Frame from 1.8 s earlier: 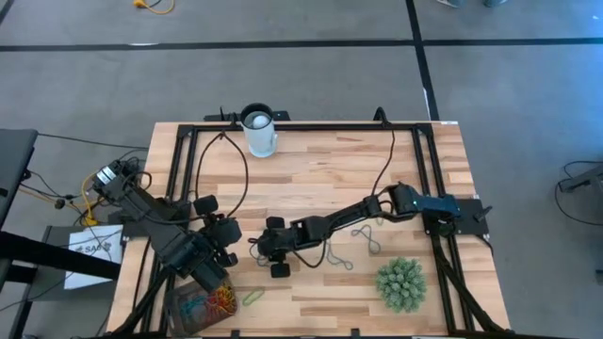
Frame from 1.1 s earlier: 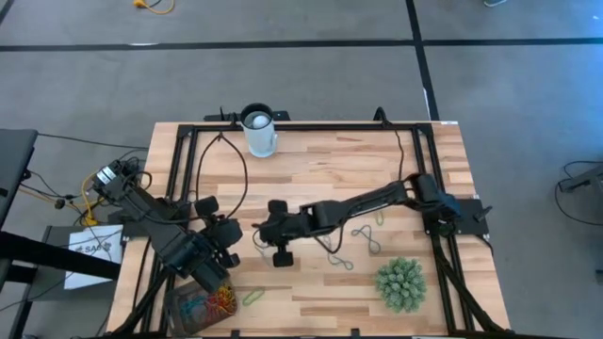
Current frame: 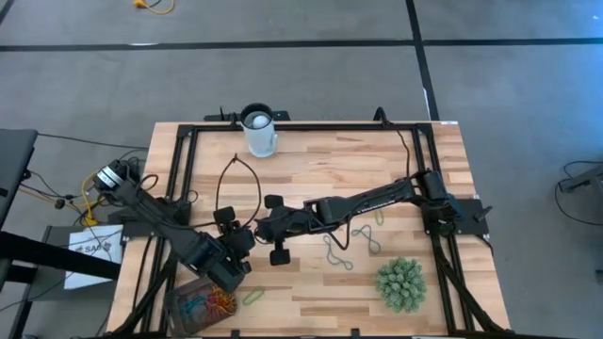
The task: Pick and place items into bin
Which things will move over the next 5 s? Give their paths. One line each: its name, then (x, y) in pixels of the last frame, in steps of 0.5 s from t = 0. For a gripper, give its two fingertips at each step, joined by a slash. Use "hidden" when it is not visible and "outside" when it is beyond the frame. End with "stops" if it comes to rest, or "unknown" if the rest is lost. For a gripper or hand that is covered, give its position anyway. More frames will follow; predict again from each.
blue rubber band: (253, 247) hidden hidden (246, 252) hidden hidden hidden hidden (191, 307) stops
robot's left gripper: (250, 227)/(253, 236) (251, 227)/(252, 231) (248, 232)/(248, 232) (204, 272)/(204, 272) (190, 307)/(190, 307) (192, 297)/(192, 297) (191, 295)/(192, 298) (190, 305)/(192, 311) (235, 276)/(235, 281) (262, 236)/(262, 241) (257, 166)/(257, 172)
robot's right gripper: (255, 234)/(255, 234) (254, 232)/(254, 232) (258, 230)/(257, 227) (270, 234)/(270, 229) (276, 234)/(276, 229) (273, 228)/(273, 223) (271, 221)/(271, 215) (271, 236)/(270, 230) (276, 260)/(275, 255) (323, 224)/(324, 218) (356, 193)/(358, 188)

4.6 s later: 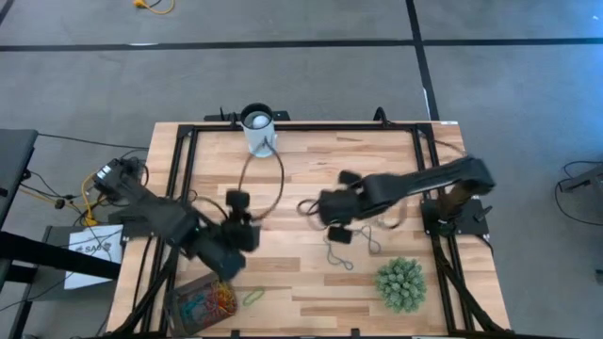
blue rubber band: (367, 238) (367, 238) (365, 238) (351, 238) (338, 238) (325, 235) (313, 224) (313, 224) (312, 223) (310, 223) (306, 223)
robot's left gripper: (261, 220)/(261, 226) (271, 174)/(271, 180) (298, 211)/(297, 216) (302, 216)/(301, 221) (300, 216)/(299, 220) (305, 219)/(304, 224) (307, 221)/(306, 226) (305, 217)/(305, 222) (300, 212)/(300, 217) (303, 211)/(303, 216) (301, 209)/(301, 209)
robot's right gripper: (332, 213)/(333, 208) (354, 204)/(355, 198) (351, 230)/(353, 225) (356, 237)/(359, 233) (355, 235)/(356, 234) (315, 228)/(315, 228) (305, 217)/(305, 217) stops

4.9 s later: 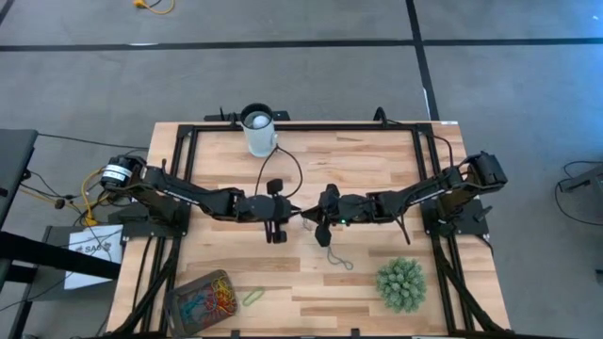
blue rubber band: (307, 224) (292, 226) (246, 250) hidden (187, 297) (187, 298) hidden (189, 298) stops
robot's left gripper: (301, 210)/(301, 211) (300, 210)/(300, 210) (256, 235)/(256, 235) (189, 279)/(189, 279) (190, 288)/(190, 288) (183, 290)/(183, 293) (202, 293)/(203, 297) (232, 263)/(231, 268) (251, 222)/(251, 227) stops
robot's right gripper: (301, 214)/(301, 214) (302, 218)/(303, 214) (308, 229)/(309, 224) (309, 228)/(311, 224) (311, 225)/(313, 221) (313, 221)/(314, 216) (316, 225)/(317, 221) (351, 220)/(353, 216) (371, 215)/(375, 212) stops

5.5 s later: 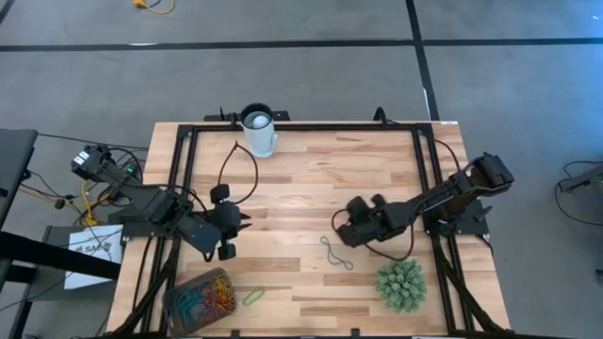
robot's left gripper: (251, 218)/(252, 224) (252, 219)/(252, 224) (252, 221)/(253, 226) (258, 226)/(258, 230) (258, 226)/(258, 231) (258, 225)/(259, 230) (261, 224)/(262, 229) (283, 231)/(283, 236) (298, 223)/(299, 228) (299, 218)/(299, 222) (297, 210)/(299, 219)
robot's right gripper: (349, 214)/(349, 214) (330, 217)/(330, 217) (356, 225)/(360, 220) (357, 228)/(362, 224) (359, 227)/(364, 223) (362, 222)/(362, 222) (318, 223)/(318, 223) (302, 222)/(302, 222) stops

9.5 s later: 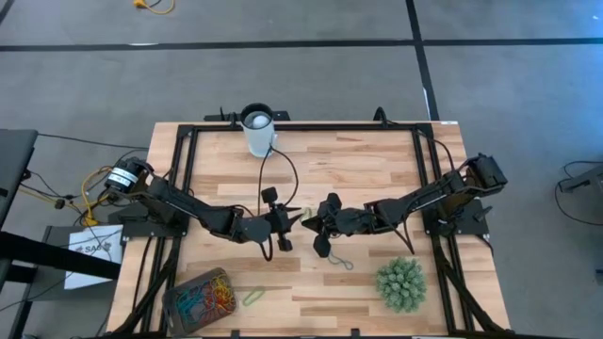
green rubber band: (306, 216) (306, 218) (305, 221) (303, 221) (301, 222) (303, 221) (301, 221) (299, 224) (274, 241) (244, 262) (226, 274)
robot's left gripper: (302, 209)/(303, 213) (303, 213)/(303, 213) (300, 211)/(301, 218) (301, 217)/(302, 226) (294, 212)/(296, 221) (300, 212)/(302, 221) (302, 213)/(304, 222) (302, 219)/(302, 221) (300, 221)/(300, 221) (278, 234)/(278, 234) (220, 281)/(220, 281)
robot's right gripper: (302, 223)/(302, 223) (302, 223)/(302, 223) (301, 226)/(301, 226) (300, 223)/(300, 223) (301, 225)/(301, 225) (302, 227)/(302, 227) (302, 227)/(302, 227) (301, 224)/(301, 224) (301, 228)/(302, 225) (304, 235)/(305, 230) (307, 241)/(308, 236)

